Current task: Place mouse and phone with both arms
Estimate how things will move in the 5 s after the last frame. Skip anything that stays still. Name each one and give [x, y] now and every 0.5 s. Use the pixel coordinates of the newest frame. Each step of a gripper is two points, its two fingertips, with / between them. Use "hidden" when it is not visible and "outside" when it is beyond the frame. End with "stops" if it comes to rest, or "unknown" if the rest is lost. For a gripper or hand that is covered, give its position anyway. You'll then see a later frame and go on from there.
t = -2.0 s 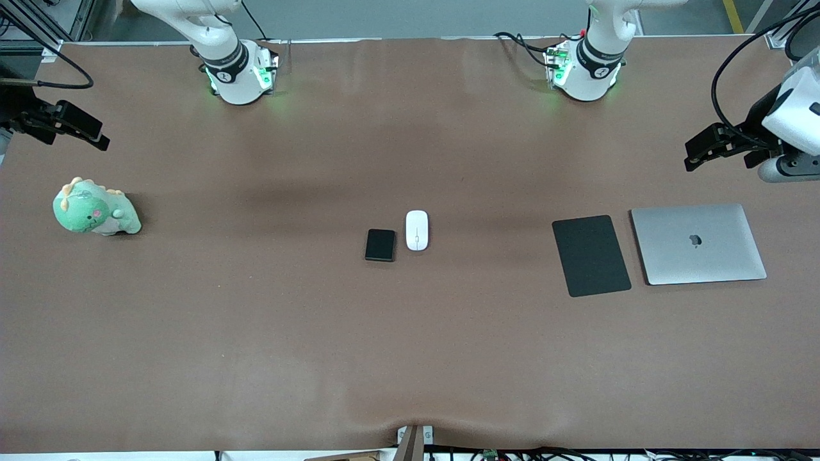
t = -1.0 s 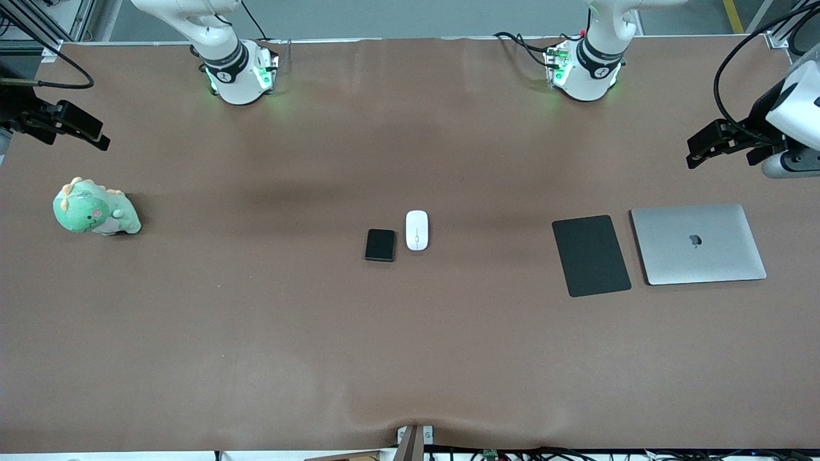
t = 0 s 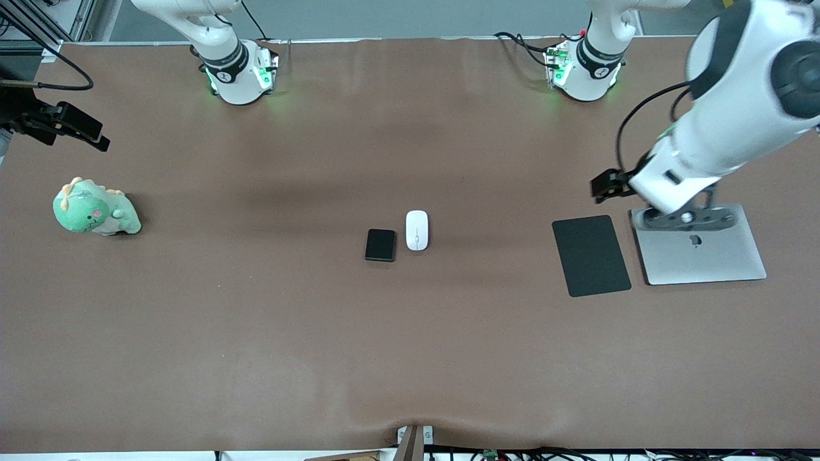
robot's left gripper: [598, 199]/[647, 199] [514, 218]/[558, 222] [461, 225]/[500, 230] [425, 224]/[461, 227] [405, 224]/[439, 226] [404, 227]/[436, 227] [407, 229]/[436, 229] [408, 228]/[429, 228] [413, 233]/[435, 232] [474, 247]/[500, 241] [584, 255]/[612, 249]
robot's right gripper: [57, 142]/[107, 147] [57, 142]/[107, 147] [57, 142]/[107, 147] [57, 142]/[107, 147] [57, 142]/[107, 148] [71, 159]/[119, 164] [81, 165]/[129, 169] [122, 194]/[167, 197] [157, 213]/[200, 212] [194, 224]/[233, 223] [249, 219]/[288, 218]

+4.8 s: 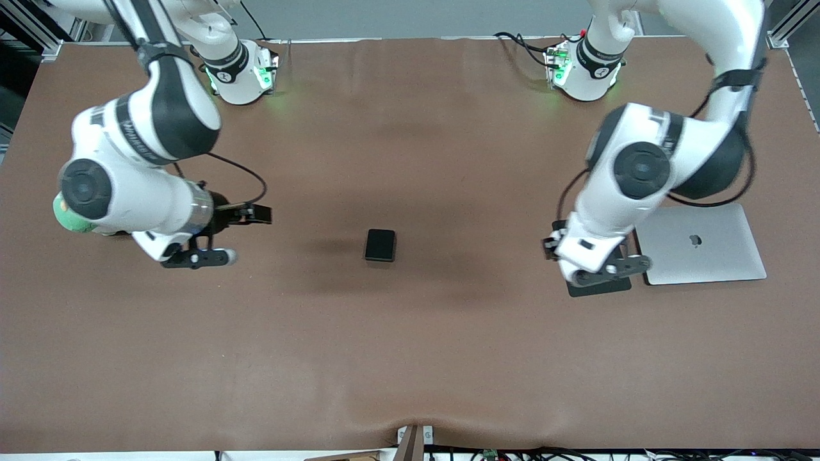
white computer mouse: hidden [624, 245] [614, 247] [605, 250] [599, 252] stops
small black phone: [381, 245] [381, 245] [381, 245] [381, 245] [381, 245] [381, 245] [381, 245] [381, 245] [381, 245] [379, 245] [354, 246]
robot's left gripper: [552, 256]/[579, 250] [615, 251]/[641, 244] [602, 252]/[625, 246] [598, 253]/[620, 250] [590, 253]/[612, 251] [583, 252]/[604, 251] [587, 260]/[621, 259] [650, 259]/[696, 254] [720, 225]/[775, 215] [749, 170]/[808, 162] [744, 153]/[802, 145]
robot's right gripper: [228, 222]/[267, 218] [280, 217]/[319, 219] [321, 217]/[359, 220] [356, 218]/[392, 223] [363, 227]/[397, 231] [360, 238]/[393, 242] [362, 242]/[394, 246] [364, 244]/[396, 248] [366, 243]/[397, 248] [365, 244]/[392, 249] [337, 240]/[364, 248]

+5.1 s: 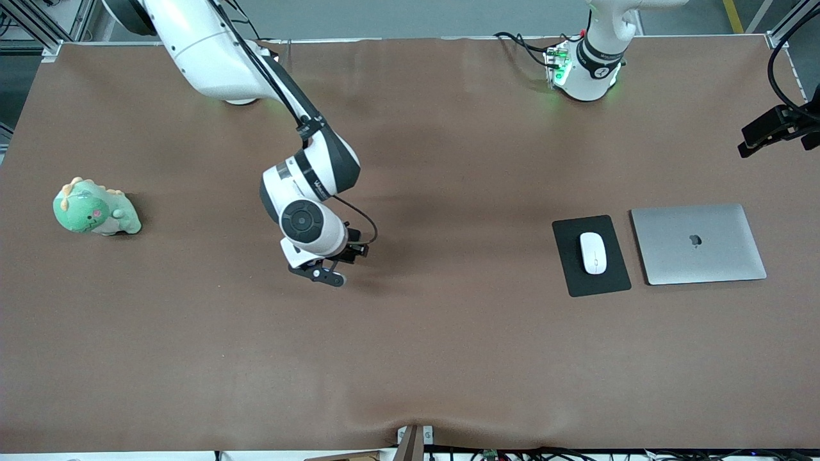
small black phone: [346, 246] [305, 247] [266, 243] [229, 238] [198, 235] [181, 233] stops
robot's left gripper: [744, 153]/[802, 145] [743, 153]/[801, 146] [739, 154]/[797, 147] [738, 155]/[796, 148] [736, 162]/[794, 155] [734, 163]/[792, 157] [734, 163]/[791, 157] [731, 163]/[788, 158] [730, 163]/[787, 158] [728, 163]/[784, 158] [723, 163]/[779, 158]
robot's right gripper: [330, 241]/[358, 249] [291, 244]/[319, 253] [249, 240]/[278, 249] [215, 235]/[242, 244] [178, 234]/[205, 239] [172, 234]/[198, 238] [167, 235]/[193, 237] [162, 230]/[188, 232] [165, 227]/[190, 228] [157, 223]/[187, 224] [127, 224]/[160, 225]

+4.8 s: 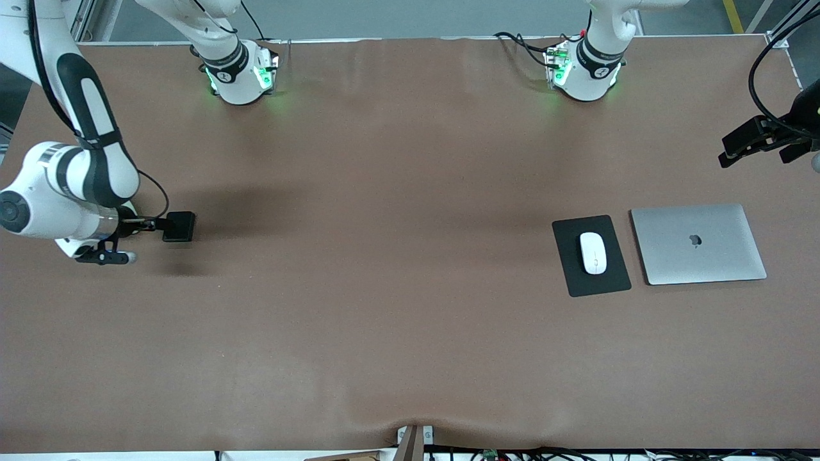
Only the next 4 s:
robot's left gripper: [724, 163]/[780, 158] [723, 163]/[779, 158] [722, 163]/[778, 158] [693, 161]/[748, 155] [692, 160]/[747, 154] [695, 158]/[750, 152] stops
robot's right gripper: [140, 225]/[172, 226] [114, 223]/[149, 223] [96, 233]/[134, 232] [77, 234]/[117, 232] [65, 201]/[106, 197] [47, 173]/[96, 165] [41, 141]/[93, 131] [55, 124]/[106, 126] [55, 127]/[106, 129]

